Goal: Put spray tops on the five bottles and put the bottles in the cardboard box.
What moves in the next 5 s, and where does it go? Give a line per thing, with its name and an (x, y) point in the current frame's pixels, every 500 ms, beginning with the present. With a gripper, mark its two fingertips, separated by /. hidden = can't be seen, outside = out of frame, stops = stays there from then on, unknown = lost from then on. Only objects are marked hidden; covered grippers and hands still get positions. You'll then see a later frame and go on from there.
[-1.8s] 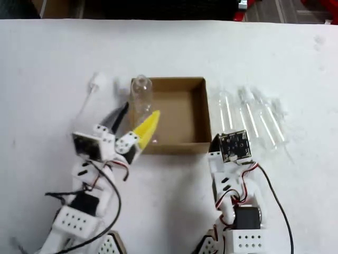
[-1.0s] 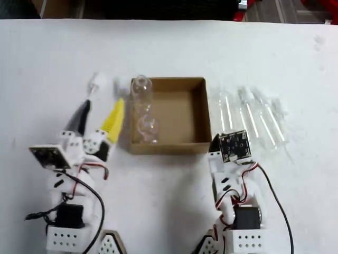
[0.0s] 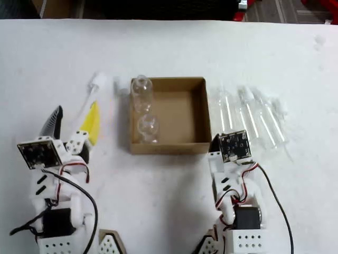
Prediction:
white spray top: (119, 97) (119, 97) (119, 97) (119, 97) (118, 98) (112, 106) (107, 113) (105, 115) (103, 117) stops
left gripper: (60, 105)/(96, 101) (62, 103)/(102, 98) (78, 85)/(114, 85) (95, 79)/(129, 79) (100, 88)/(126, 84) (104, 96)/(119, 94) (105, 98)/(114, 99) (105, 97)/(115, 97) (94, 98)/(118, 99) (85, 105)/(121, 105) (91, 108)/(124, 105)

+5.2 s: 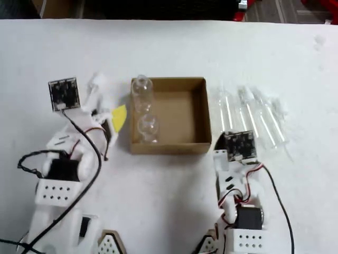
left gripper: (93, 110)/(126, 105) (86, 107)/(117, 102) (74, 108)/(104, 100) (72, 107)/(101, 99) (71, 105)/(101, 97) (71, 104)/(100, 96) (71, 103)/(100, 96) (72, 102)/(101, 94) stops
right gripper: (223, 132)/(228, 131) (245, 129)/(249, 129) (260, 127)/(264, 128) (258, 126)/(264, 127) (251, 114)/(261, 114) (236, 96)/(250, 95) (219, 82)/(237, 79) (217, 92)/(234, 88) (221, 93)/(237, 89) (221, 90)/(238, 86) (218, 95)/(234, 92)

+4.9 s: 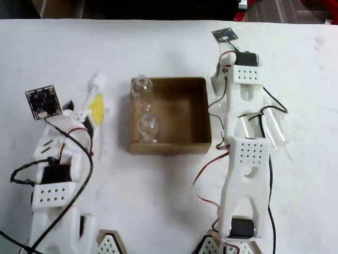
clear plastic bottle: (226, 113) (226, 113) (226, 112) (230, 106) (236, 101) (236, 107) (234, 113) (233, 111) (222, 102) (183, 103) (174, 114)
right gripper: (219, 95)/(235, 92) (216, 95)/(231, 92) (219, 93)/(230, 90) (223, 82)/(234, 79) (234, 71)/(245, 69) (233, 90)/(244, 88) (228, 103)/(238, 99) (227, 101)/(238, 98) (217, 93)/(228, 89) (176, 94)/(186, 88) (167, 105)/(176, 98)

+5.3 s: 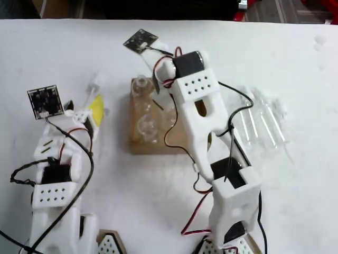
clear plastic bottle: (148, 129) (148, 129) (148, 129) (148, 129) (148, 129) (148, 129) (148, 129) (148, 129) (146, 129) (142, 129) (141, 129)
right gripper: (163, 104)/(173, 97) (162, 103)/(174, 96) (161, 104)/(175, 95) (153, 103)/(168, 92) (145, 108)/(161, 97) (143, 119)/(157, 108) (142, 123)/(156, 112) (142, 124)/(155, 112) (141, 124)/(154, 112) (139, 124)/(153, 112) (142, 117)/(156, 105)

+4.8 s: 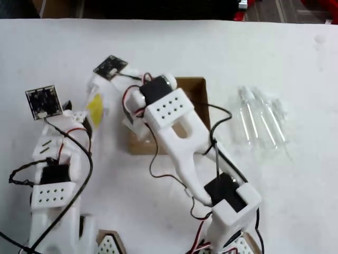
right gripper: (138, 124)/(152, 113) (147, 105)/(163, 93) (174, 91)/(192, 80) (227, 107)/(246, 103) (239, 123)/(257, 123) (237, 126)/(253, 126) (237, 127)/(253, 127) (237, 127)/(253, 127) (249, 121)/(266, 122) (246, 107)/(263, 107) (238, 92)/(256, 90)

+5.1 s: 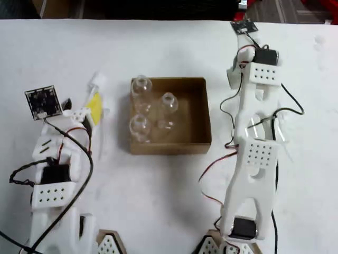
clear plastic bottle: (248, 120) (248, 120) (248, 120) (248, 120) (249, 119) (253, 111) (249, 108) (239, 102) (217, 88) (205, 83) (199, 78)
right gripper: (236, 89)/(254, 87) (236, 95)/(253, 92) (236, 99)/(252, 96) (237, 103)/(253, 100) (239, 103)/(250, 101) (246, 90)/(256, 88) (241, 89)/(252, 87) (229, 82)/(240, 79) (206, 55)/(217, 52) (194, 53)/(204, 51) (188, 50)/(198, 48)

